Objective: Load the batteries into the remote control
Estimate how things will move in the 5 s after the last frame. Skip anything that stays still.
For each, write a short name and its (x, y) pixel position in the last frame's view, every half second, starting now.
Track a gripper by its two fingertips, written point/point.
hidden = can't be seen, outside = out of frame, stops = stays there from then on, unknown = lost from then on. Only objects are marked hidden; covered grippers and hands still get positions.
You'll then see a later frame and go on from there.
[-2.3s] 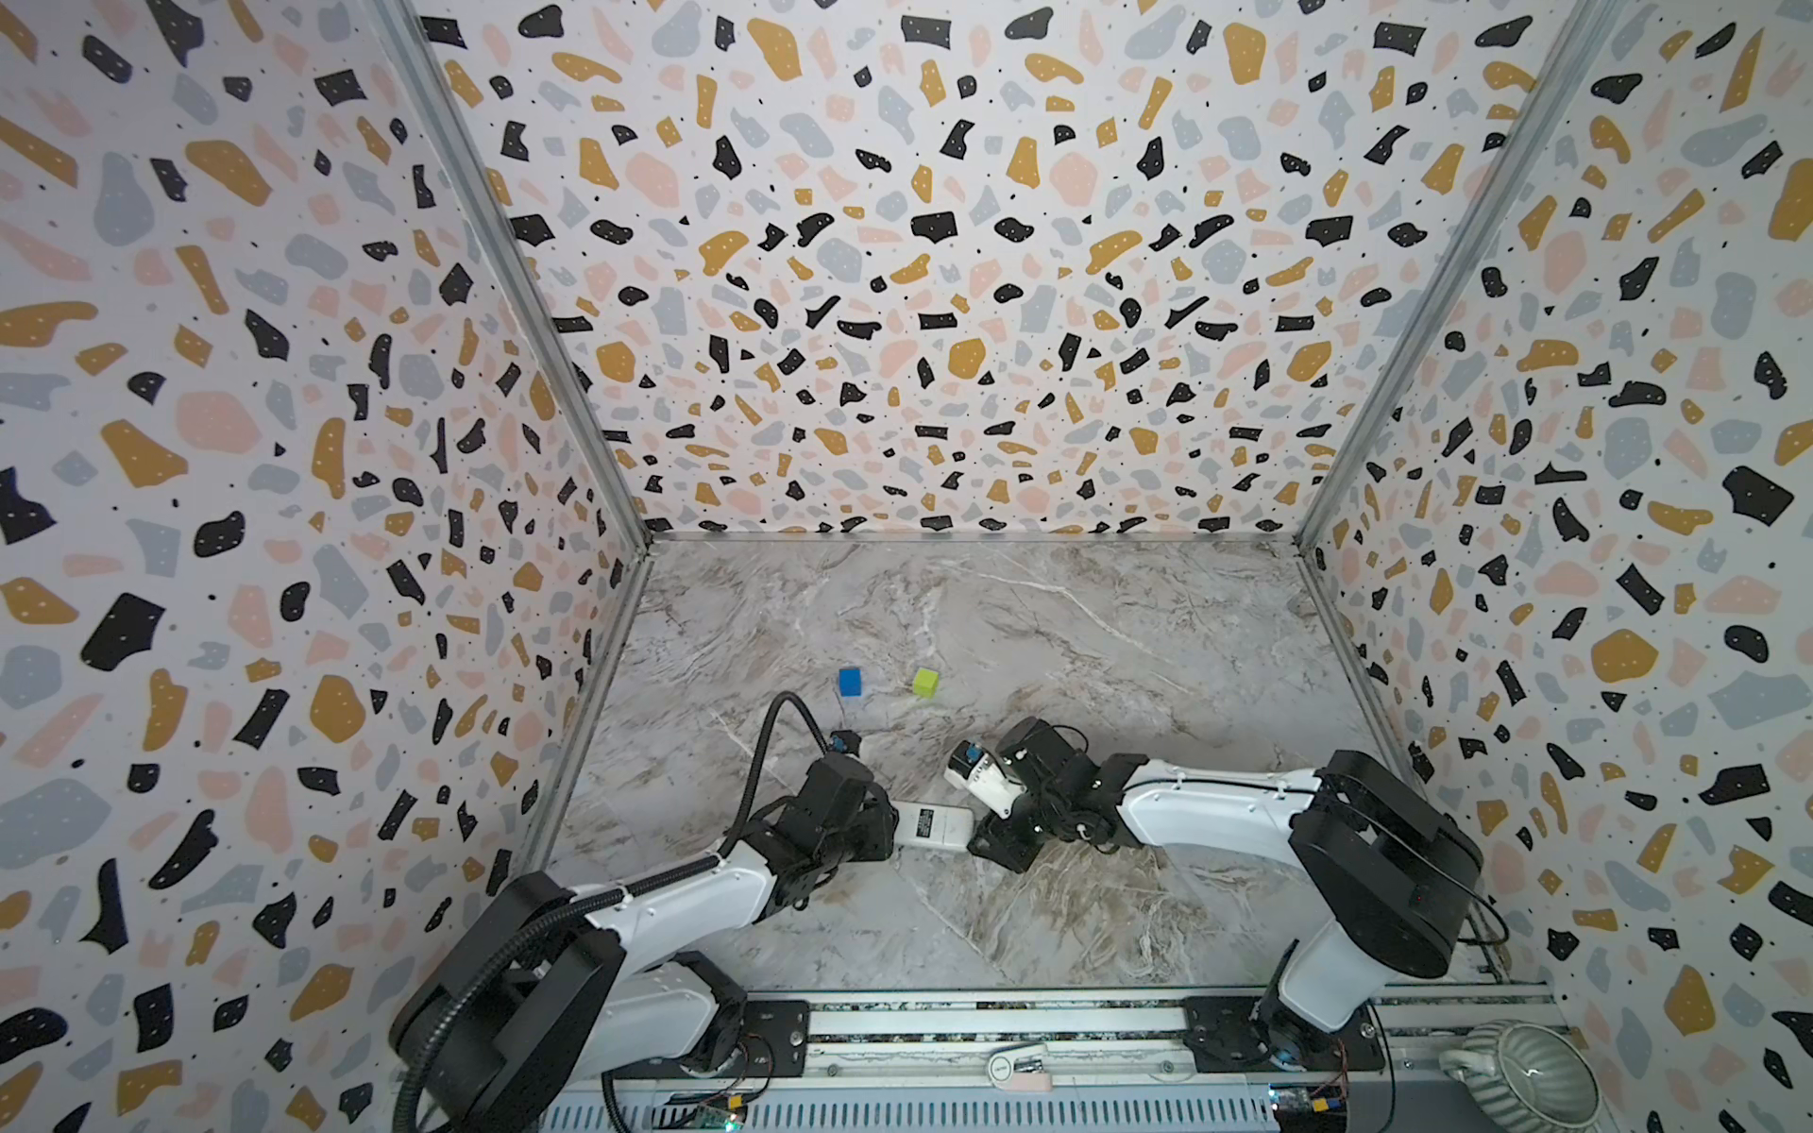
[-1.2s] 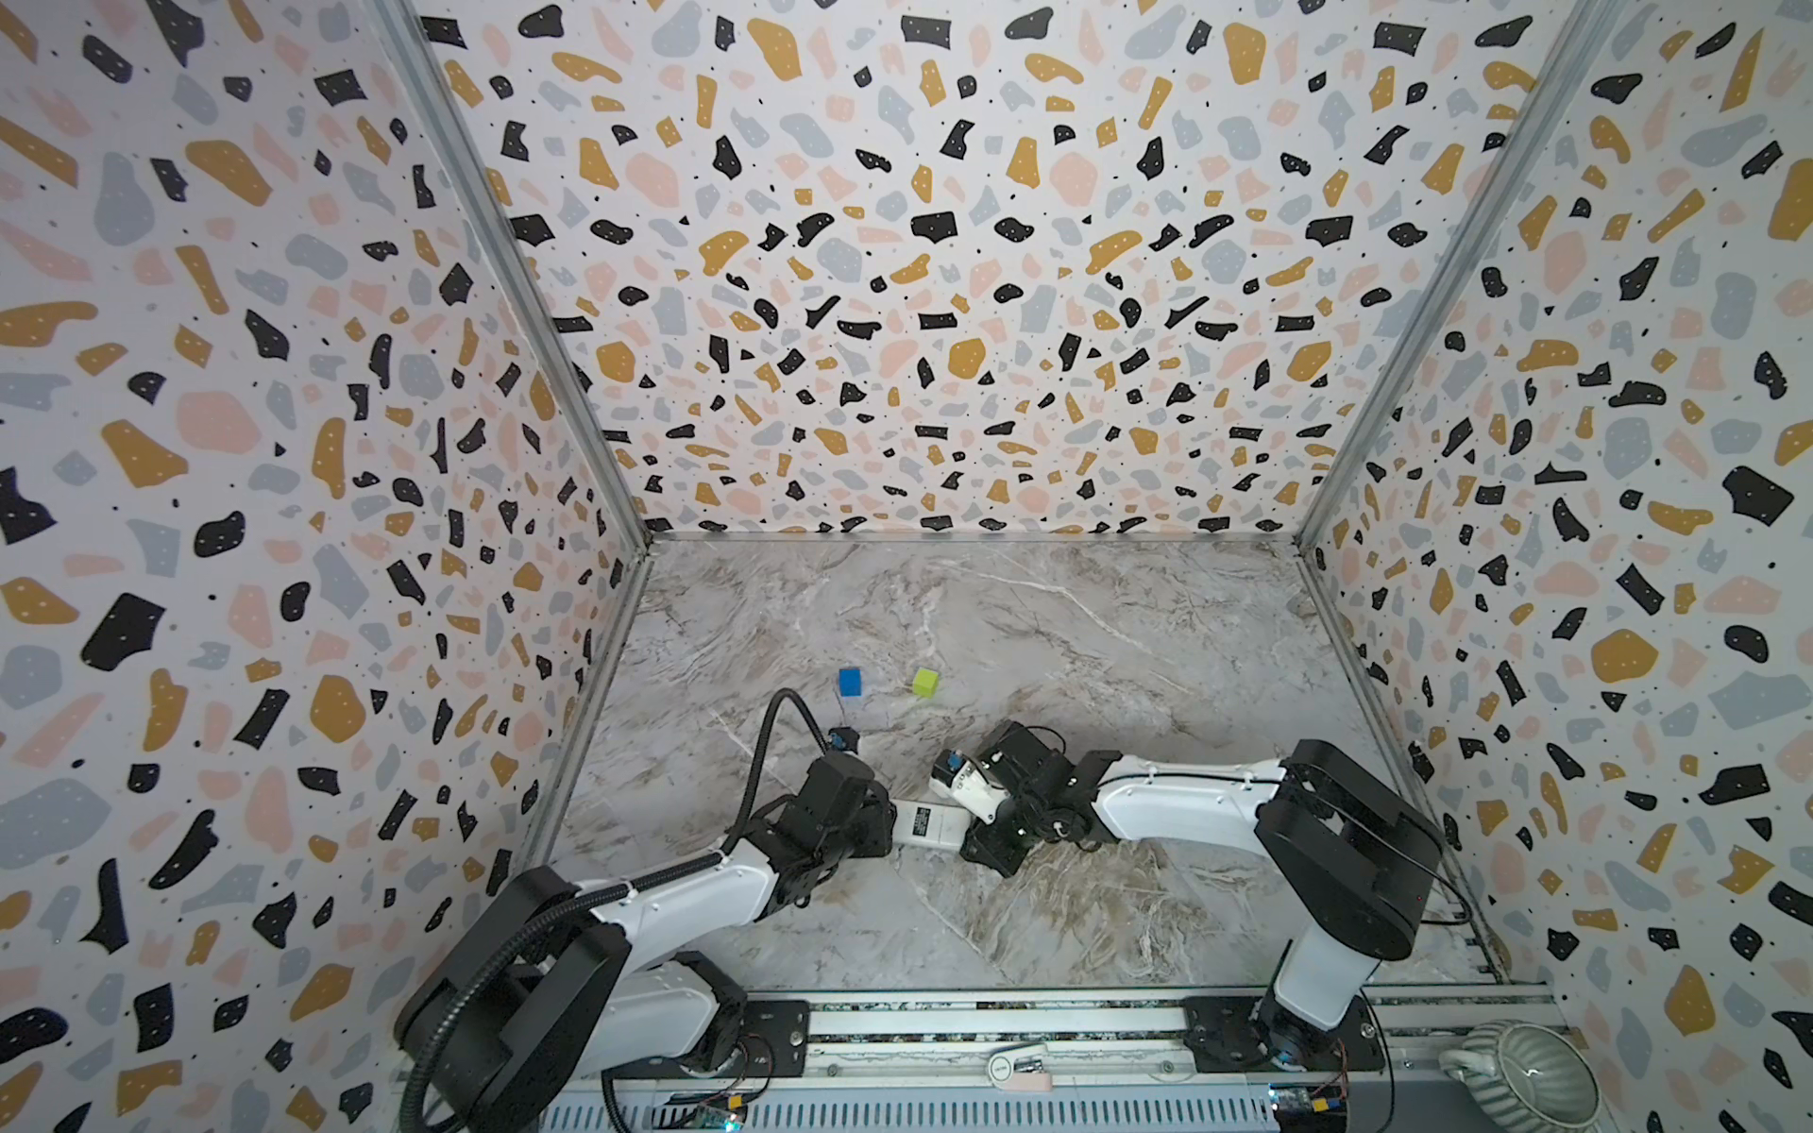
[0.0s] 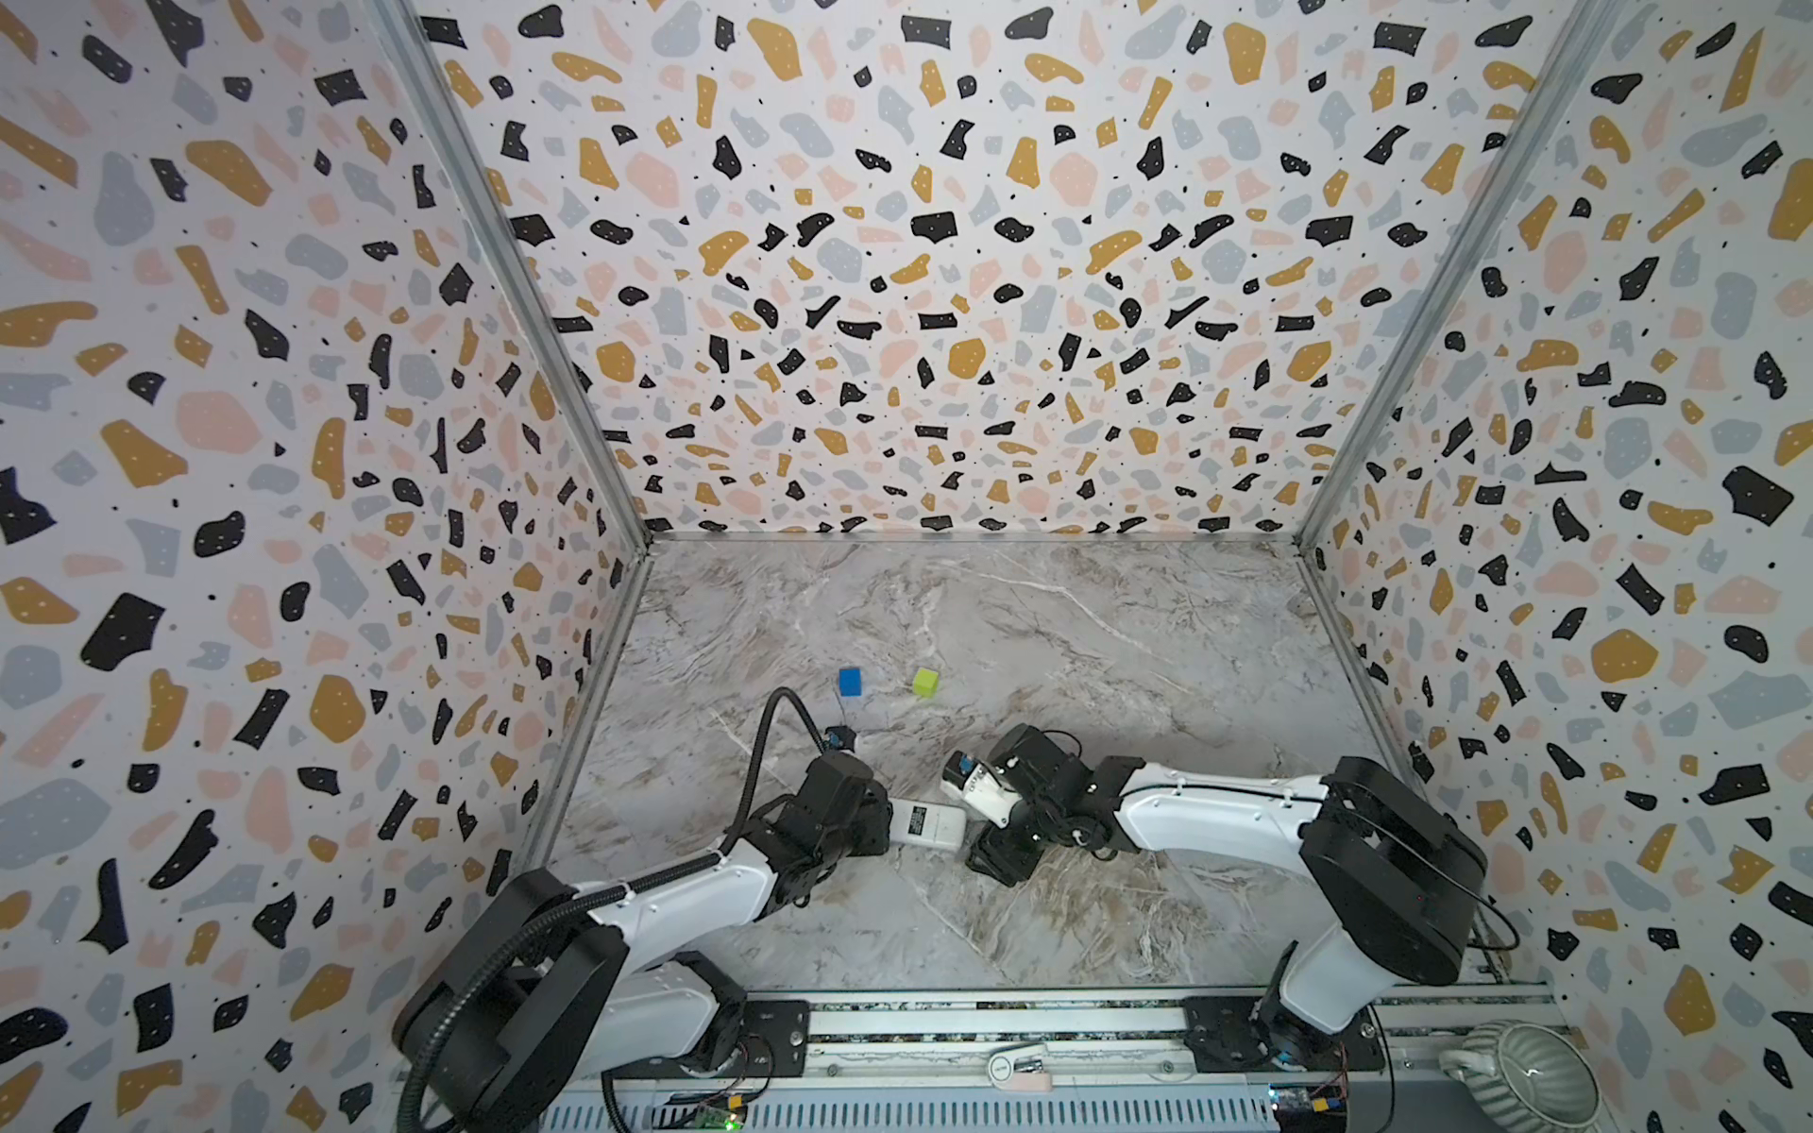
white remote control with red face: (921, 824) (925, 824) (931, 823) (938, 822) (952, 787) (972, 731) (977, 745) (981, 753) (985, 755) (957, 740) (924, 770)
robot's left gripper: (864, 810)/(892, 808) (860, 797)/(900, 796) (836, 798)/(894, 790) (831, 792)/(890, 783) (888, 766)/(941, 775) (958, 736)/(1002, 775) (977, 730)/(1010, 778) (995, 737)/(1018, 781) (999, 741)/(1016, 772) (961, 711)/(994, 726) (901, 767)/(939, 773)
robot's right gripper: (969, 865)/(992, 828) (943, 849)/(966, 794) (938, 856)/(955, 802) (934, 850)/(945, 811) (979, 793)/(994, 762) (999, 784)/(1002, 748) (1012, 797)/(1004, 758) (1019, 810)/(1006, 768) (1019, 811)/(1004, 768) (1015, 800)/(1021, 731) (1021, 775)/(1052, 716)

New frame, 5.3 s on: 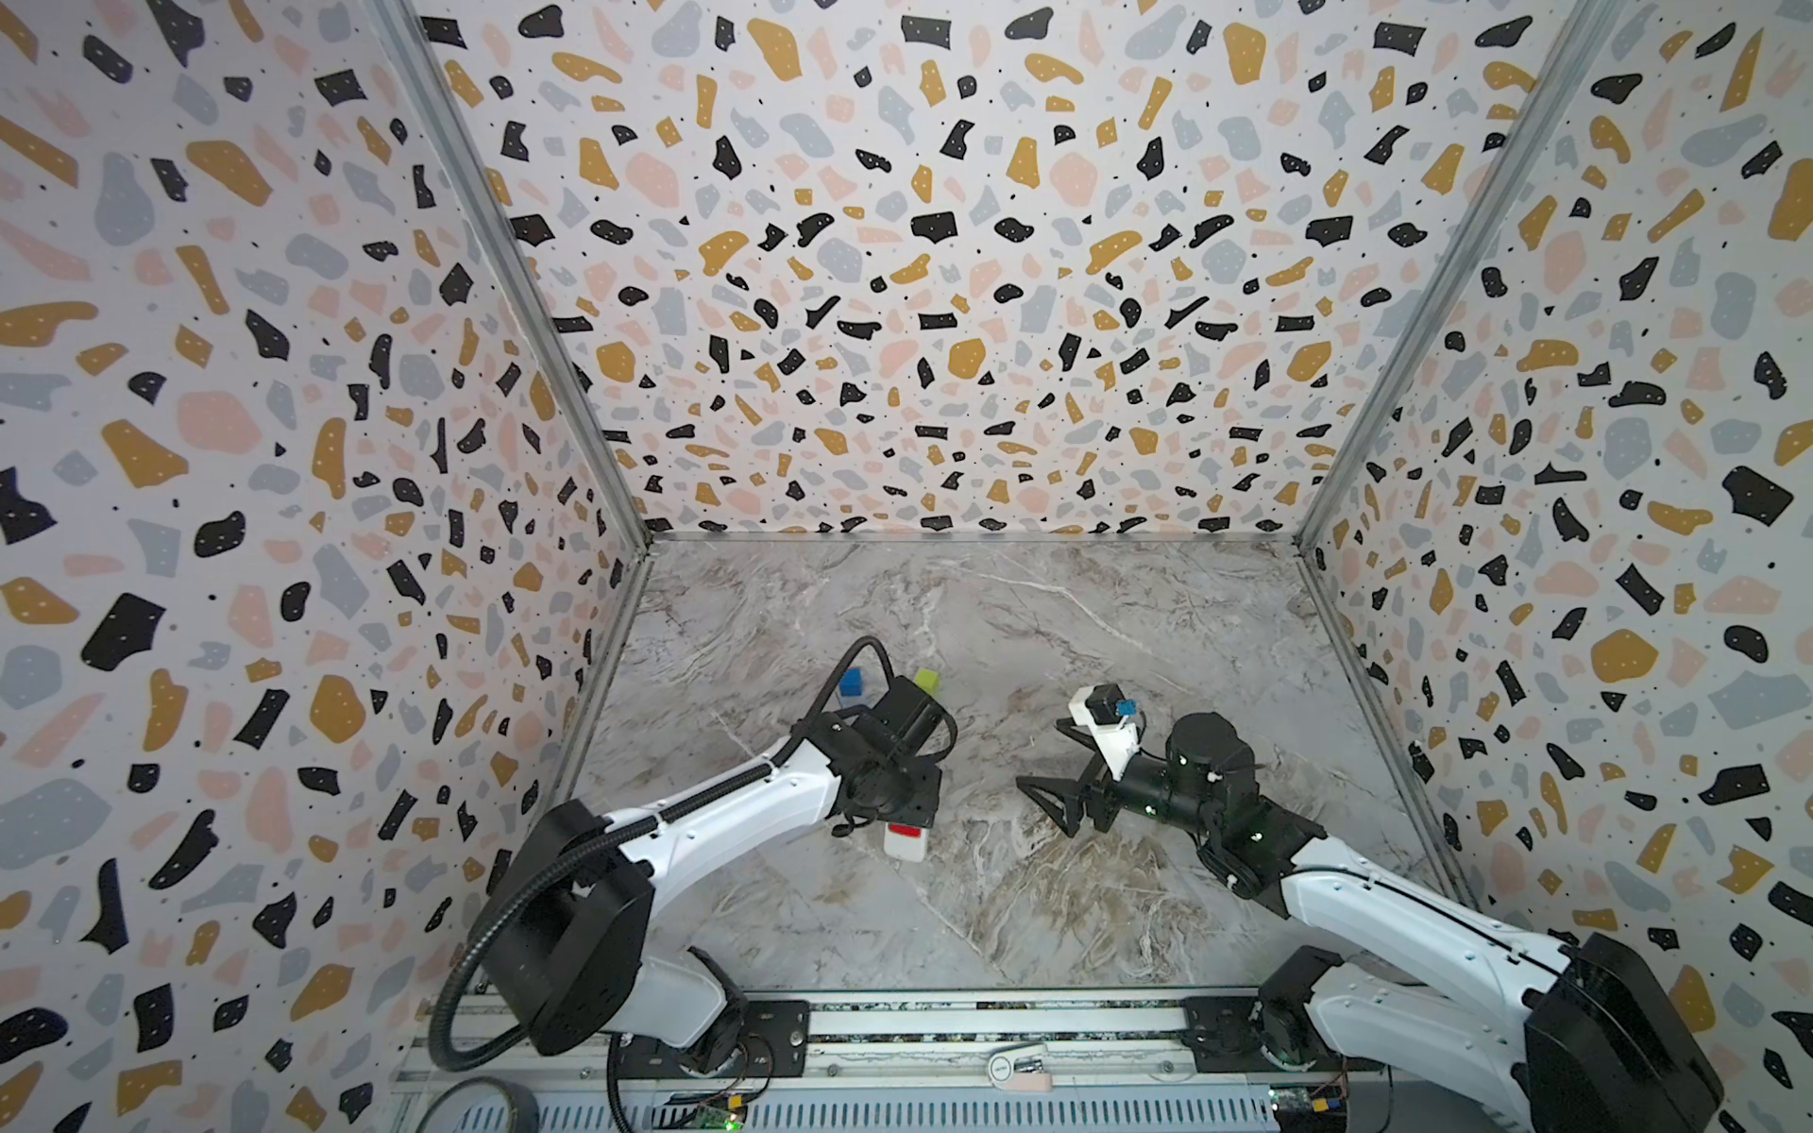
robot's left gripper: (898, 797)/(935, 803) (894, 821)/(931, 823) (895, 825)/(932, 826) (889, 821)/(941, 821) (864, 782)/(934, 777) (722, 749)/(797, 723) (639, 777)/(707, 734) (640, 748)/(709, 706) (656, 729)/(728, 698) stops
robot's right gripper: (1019, 779)/(1058, 725) (1023, 778)/(1065, 727) (1027, 777)/(1070, 726) (1036, 771)/(1083, 721) (1066, 750)/(1126, 712) (1158, 718)/(1237, 711) (1257, 725)/(1337, 756) (1228, 713)/(1307, 731) (1205, 701)/(1282, 709) (1196, 689)/(1271, 695) (1196, 692)/(1270, 697)

